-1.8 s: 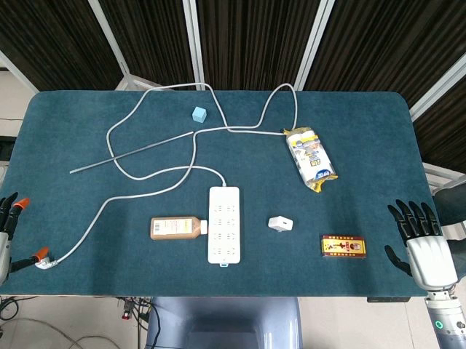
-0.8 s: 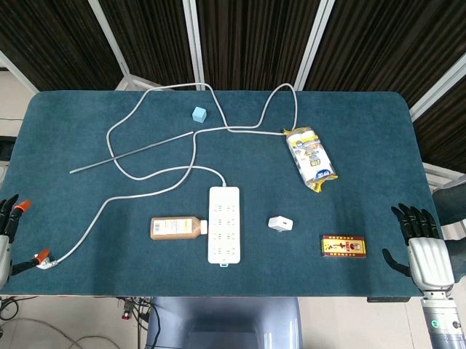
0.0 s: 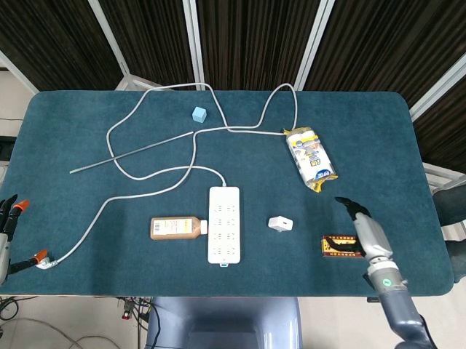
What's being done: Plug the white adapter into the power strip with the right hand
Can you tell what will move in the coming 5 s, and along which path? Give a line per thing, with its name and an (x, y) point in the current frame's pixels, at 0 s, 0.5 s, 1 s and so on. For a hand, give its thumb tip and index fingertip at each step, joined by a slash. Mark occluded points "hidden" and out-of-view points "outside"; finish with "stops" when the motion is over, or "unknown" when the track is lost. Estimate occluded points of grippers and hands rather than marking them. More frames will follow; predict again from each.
white adapter: (280, 224) (280, 224) (280, 224) (280, 224) (280, 224) (280, 224) (280, 222) (280, 219) (265, 225) (245, 222) (242, 218)
right robot hand: (326, 238)/(336, 198) (290, 241)/(293, 207) (286, 235)/(289, 208) (280, 231)/(282, 214) (278, 230)/(281, 215) (275, 230)/(279, 215) (276, 228)/(280, 214) (276, 225)/(280, 210) (261, 231)/(261, 215) (242, 230)/(240, 212) (240, 226)/(238, 208)

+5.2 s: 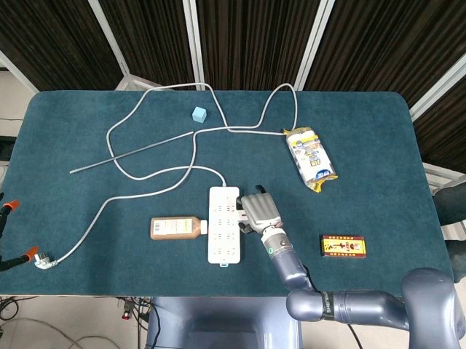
white adapter: (241, 216) (239, 215) (237, 217) (236, 217) (235, 218) (234, 218) stops
right robot hand: (240, 224)/(237, 207) (237, 223)/(235, 207) (235, 225)/(234, 208) (233, 225)/(232, 208) (232, 225)/(231, 209) (232, 226)/(230, 210) (228, 226)/(227, 210) stops

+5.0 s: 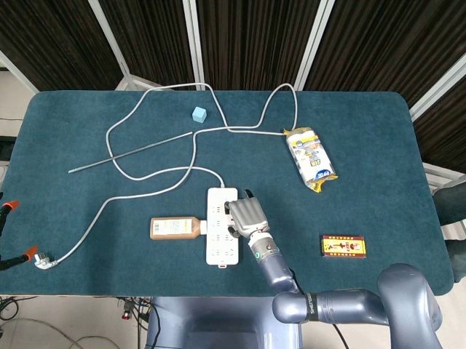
right robot hand: (229, 228)/(227, 212) (232, 230)/(226, 210) (239, 231)/(229, 202) (250, 230)/(241, 195) (250, 214)/(249, 208) (255, 201)/(253, 195) (248, 212)/(247, 206) (236, 215)/(235, 209) (227, 219)/(226, 213) (222, 222)/(221, 216) (221, 224)/(221, 218)

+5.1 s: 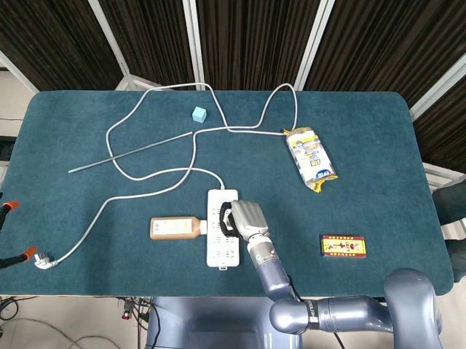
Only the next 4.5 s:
right robot hand: (221, 224)/(221, 218) (222, 225)/(222, 220) (222, 225)/(221, 220) (219, 224)/(218, 218) (217, 225)/(217, 219) (217, 225)/(217, 219) (216, 227)/(216, 221) (222, 214)/(221, 208) (260, 190)/(261, 166) (322, 205)/(322, 167)

